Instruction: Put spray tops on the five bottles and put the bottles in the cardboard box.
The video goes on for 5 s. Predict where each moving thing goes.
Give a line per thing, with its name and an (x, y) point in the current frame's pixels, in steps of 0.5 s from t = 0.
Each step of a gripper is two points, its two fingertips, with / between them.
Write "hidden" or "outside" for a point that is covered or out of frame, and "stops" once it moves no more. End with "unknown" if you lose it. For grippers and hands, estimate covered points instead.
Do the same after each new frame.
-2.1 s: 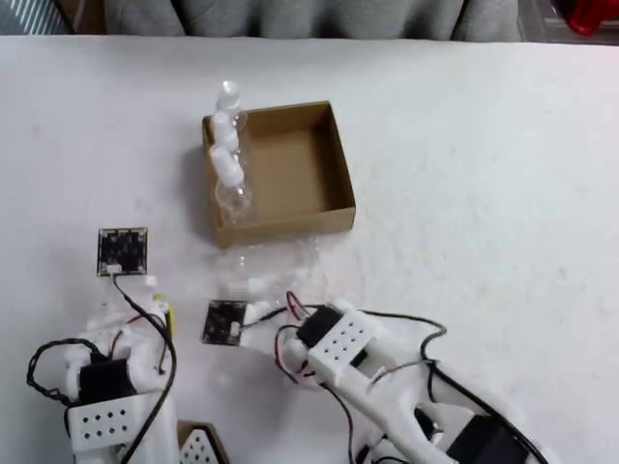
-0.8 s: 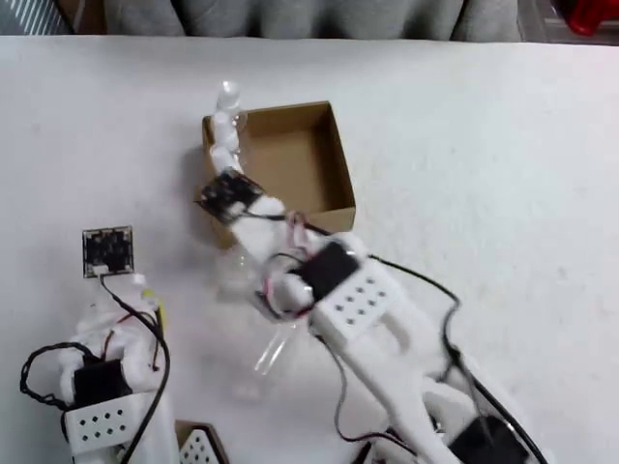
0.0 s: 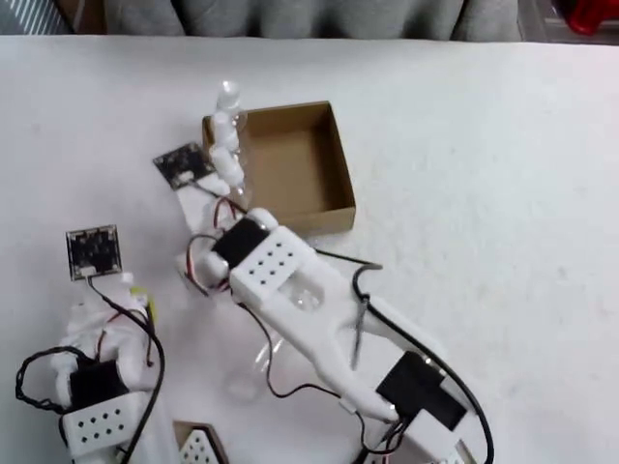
clear plastic bottle: (265, 352) (265, 352) (265, 352) (266, 354) (270, 359) (273, 363) (293, 346) hidden hidden hidden hidden
right gripper: (207, 275)/(217, 266) (271, 239)/(282, 232) (269, 277)/(287, 267) (266, 307)/(291, 296) (261, 327)/(293, 315) (255, 346)/(295, 334) (274, 335)/(313, 318) (331, 315)/(372, 303) (415, 289)/(459, 290) (451, 275)/(497, 282) (457, 271)/(502, 278)

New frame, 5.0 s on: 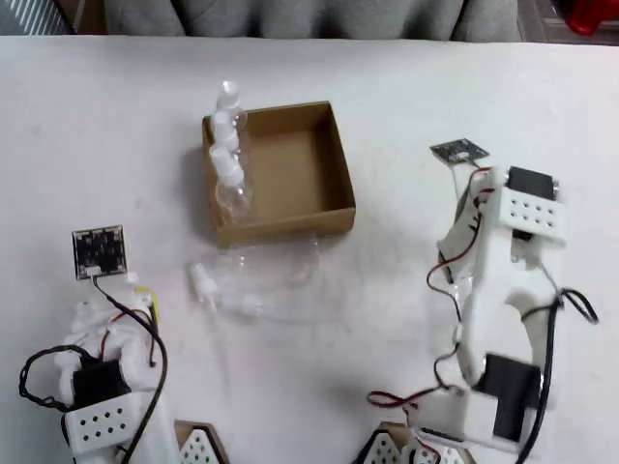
left gripper: (137, 311)/(147, 309) (137, 311)/(147, 309) (142, 311)/(152, 309) (145, 310)/(154, 308) (145, 310)/(155, 308) (145, 310)/(155, 308) (146, 310)/(156, 308) (147, 311)/(157, 309) (130, 305)/(140, 302) (153, 293)/(185, 292) (175, 284)/(219, 282)
right gripper: (457, 271)/(502, 278) (461, 284)/(508, 292) (460, 285)/(506, 293) (452, 285)/(498, 291) (441, 287)/(488, 291) (434, 288)/(480, 291) (429, 288)/(475, 291) (430, 278)/(476, 281) stops

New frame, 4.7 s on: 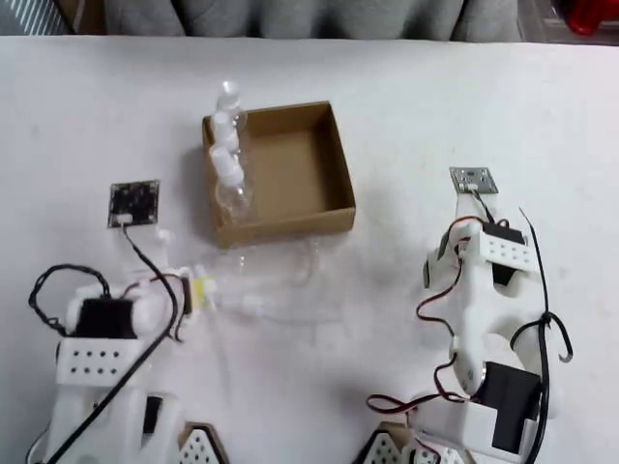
clear plastic bottle: hidden hidden hidden hidden hidden (478, 203) (445, 177) (428, 186) (416, 197) (354, 230) (257, 278)
white spray top with tube: (206, 292) (206, 292) (190, 296) (183, 295) (167, 294) (166, 294) (166, 294) (166, 294) (166, 293) (111, 260) (20, 206)
left gripper: (165, 287)/(209, 287) (181, 281)/(225, 278) (180, 282)/(207, 280) (173, 282)/(195, 280) (157, 281)/(178, 277) (157, 282)/(177, 278) (157, 282)/(177, 278) (157, 282)/(177, 278) (156, 281)/(176, 277) (104, 250)/(119, 242) (17, 200)/(23, 185)
right gripper: (430, 277)/(476, 280) (430, 277)/(476, 280) (430, 277)/(476, 280) (434, 271)/(480, 275) (443, 253)/(492, 257) (449, 198)/(506, 197) (420, 162)/(471, 162) (402, 172)/(455, 172) (390, 185)/(440, 185) (326, 226)/(370, 210) (223, 284)/(262, 242)

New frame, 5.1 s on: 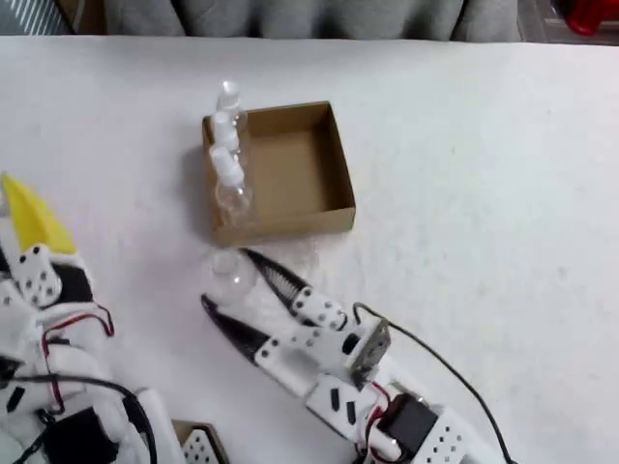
clear plastic bottle: (237, 287) (234, 300) (235, 302) (236, 303) (237, 304) (237, 304) (238, 304) (240, 304) (243, 303) (245, 302) (249, 300)
white spray top with tube: (2, 195) (14, 132) (107, 113) (156, 111) (167, 143) (166, 176) (187, 195) (211, 210) (220, 229) (218, 253) (223, 256)
left gripper: (0, 190)/(4, 174) (0, 131)/(35, 111) (93, 114)/(131, 104) (138, 107)/(180, 105) (149, 140)/(191, 141) (147, 173)/(188, 174) (170, 193)/(209, 195) (196, 210)/(231, 212) (206, 229)/(238, 232) (204, 252)/(236, 257) (211, 255)/(241, 260)
right gripper: (202, 296)/(241, 248) (201, 312)/(235, 269) (203, 316)/(237, 273) (205, 319)/(238, 276) (206, 320)/(239, 277) (206, 320)/(239, 277) (207, 321)/(239, 279) (209, 321)/(241, 277) (212, 320)/(244, 275) (214, 319)/(247, 274) (217, 316)/(251, 270)

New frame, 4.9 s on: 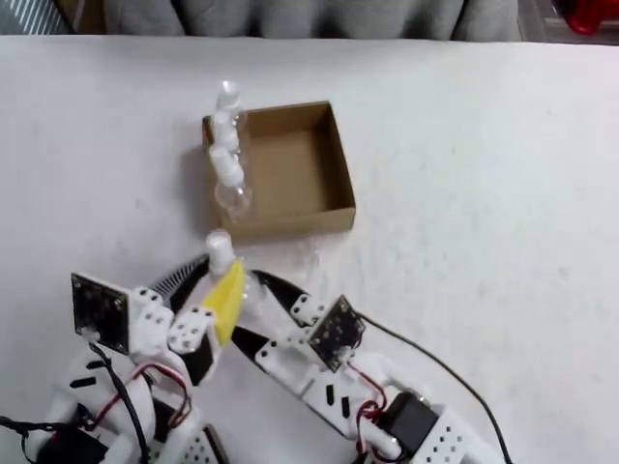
clear plastic bottle: (249, 300) (251, 300) (254, 295) (256, 290) (264, 279) (281, 250) (299, 212) (255, 206) (247, 200) (239, 194) (235, 190)
white spray top with tube: (221, 255) (227, 260) (230, 256) (233, 251) (246, 237) (279, 211) (322, 182) (280, 141) (271, 137) (261, 134) (258, 135)
left gripper: (210, 254)/(240, 258) (214, 258)/(245, 266) (208, 262)/(273, 289) (190, 266)/(276, 306) (167, 266)/(225, 293) (190, 273)/(198, 277) (245, 295)/(250, 300) (249, 294)/(254, 299) (244, 283)/(250, 288) (240, 272)/(246, 277) (235, 263)/(241, 268)
right gripper: (217, 316)/(251, 270) (218, 315)/(252, 270) (220, 306)/(255, 265) (223, 299)/(259, 261) (234, 286)/(272, 251) (252, 256)/(299, 226) (272, 219)/(330, 196) (228, 193)/(285, 169) (220, 187)/(277, 163) (211, 182)/(269, 157) (207, 179)/(265, 154)

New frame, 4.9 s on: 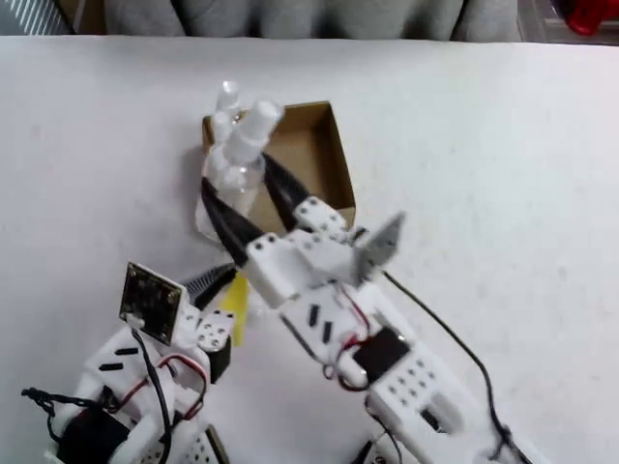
clear plastic bottle: (232, 189) (245, 194) (258, 198) (271, 202) (317, 165) (325, 131) (322, 117) stops
white spray top with tube: (253, 130) (274, 152) (295, 174) (315, 195) (342, 152) (343, 109) (334, 93) (331, 89) stops
left gripper: (236, 264)/(243, 269) (229, 260)/(236, 265) (222, 257)/(229, 260) (215, 253)/(222, 256) (154, 254)/(163, 256) stops
right gripper: (204, 177)/(262, 152) (220, 186)/(276, 162) (235, 195)/(289, 172) (251, 204)/(303, 182) (294, 161)/(348, 151) (304, 128)/(352, 120) (303, 112)/(348, 106) (301, 110)/(345, 103) (301, 110)/(344, 103) (300, 115)/(342, 106) (300, 116)/(342, 107)

